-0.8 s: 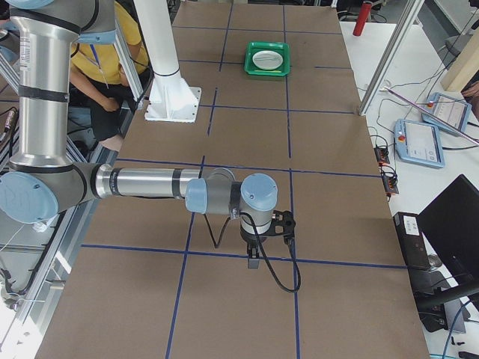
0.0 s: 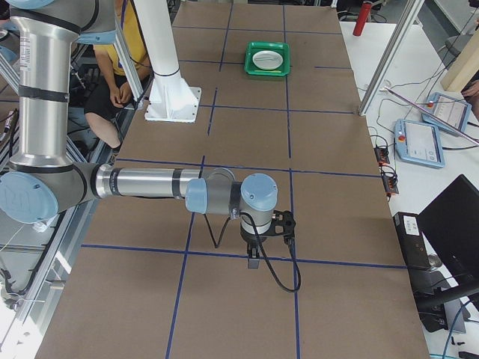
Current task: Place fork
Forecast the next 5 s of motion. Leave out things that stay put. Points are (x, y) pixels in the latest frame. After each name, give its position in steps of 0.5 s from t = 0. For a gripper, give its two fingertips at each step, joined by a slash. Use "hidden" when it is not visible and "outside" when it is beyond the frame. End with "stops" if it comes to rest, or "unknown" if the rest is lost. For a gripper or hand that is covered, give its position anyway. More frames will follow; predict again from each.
pale plastic fork: (267, 58) (267, 58) (267, 58) (267, 58) (267, 58) (267, 58) (267, 58) (265, 55) (263, 51) (264, 49) (266, 47)
right gripper: outside (270, 13)/(270, 11) (273, 38)/(273, 36) (273, 50)/(273, 47) (273, 57)/(273, 54) (271, 61)/(271, 58) (268, 62)/(268, 60) (266, 58)/(266, 56) (264, 54)/(264, 52) (265, 51)/(265, 48) (267, 46)/(267, 44)

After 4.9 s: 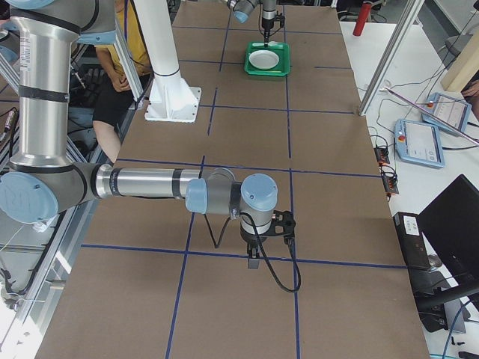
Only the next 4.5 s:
right gripper: (266, 48)/(266, 46) (272, 38)/(272, 36) (279, 28)/(279, 26) (283, 22)/(283, 20) outside outside outside outside outside outside

